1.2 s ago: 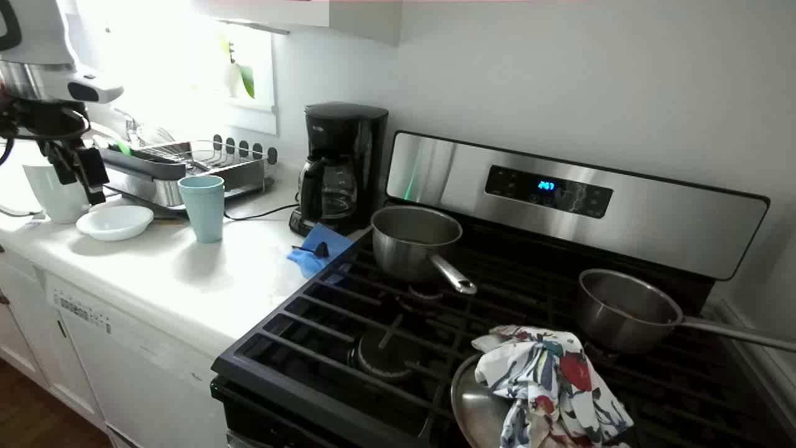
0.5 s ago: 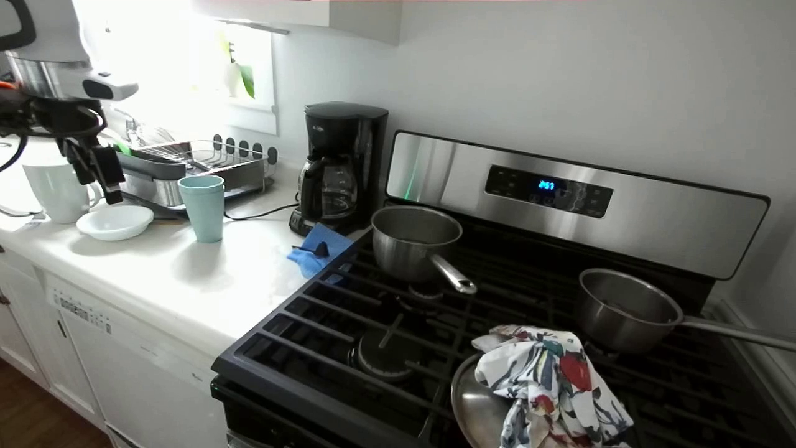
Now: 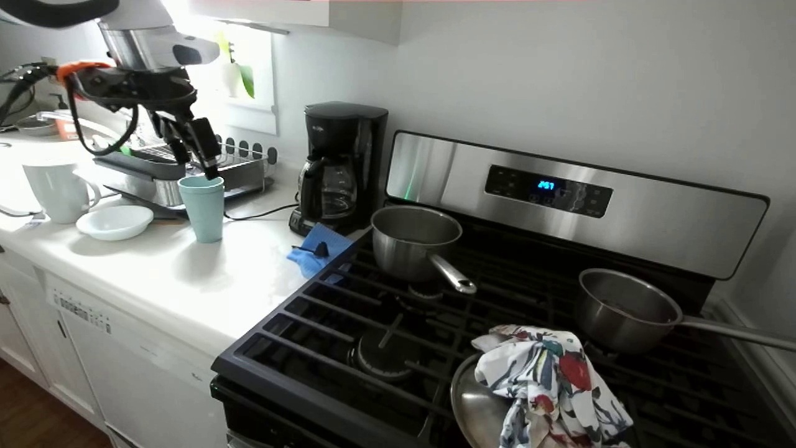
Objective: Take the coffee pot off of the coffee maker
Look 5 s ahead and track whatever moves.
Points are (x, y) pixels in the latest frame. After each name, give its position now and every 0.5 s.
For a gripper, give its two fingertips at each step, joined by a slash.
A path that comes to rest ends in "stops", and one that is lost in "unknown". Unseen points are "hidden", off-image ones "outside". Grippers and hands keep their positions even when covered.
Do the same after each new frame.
glass coffee pot with black handle: (330, 188) (330, 188) (330, 188) (330, 188) (330, 188) (330, 188) (330, 187) (330, 187) (325, 190) (317, 195) (310, 198)
gripper: (212, 178)/(185, 164) (277, 174)/(244, 165) (297, 183)/(265, 174) (306, 185)/(274, 176) (325, 185)/(292, 178) (330, 188)/(307, 183) (326, 188)/(314, 185) (325, 188)/(313, 186) (316, 195)/(304, 192) (303, 201)/(290, 199) (296, 205)/(283, 202)

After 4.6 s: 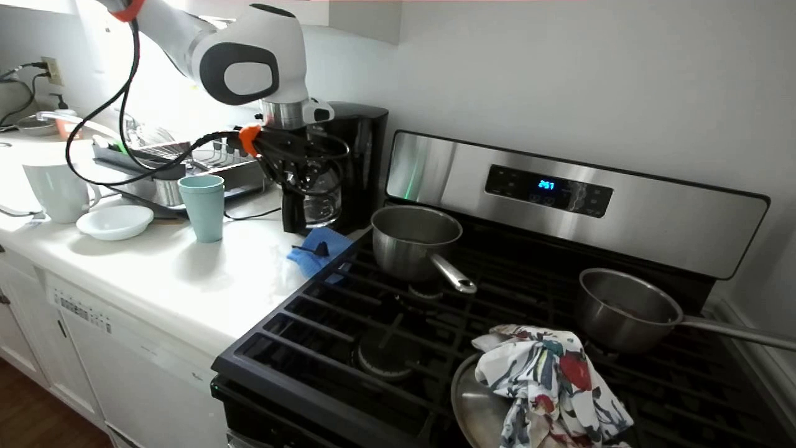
glass coffee pot with black handle: (315, 195) (309, 199) (306, 202) (300, 208) (293, 216) (286, 223) (280, 229) (269, 233) (256, 239) stops
gripper: (301, 202)/(289, 199) (296, 206)/(283, 203) (293, 209)/(280, 206) (285, 218)/(272, 215) (278, 224)/(264, 221) (272, 230)/(258, 225) (265, 237)/(251, 233) (254, 239)/(239, 236) (237, 246)/(221, 242) (244, 247)/(208, 237) (266, 206)/(222, 197)

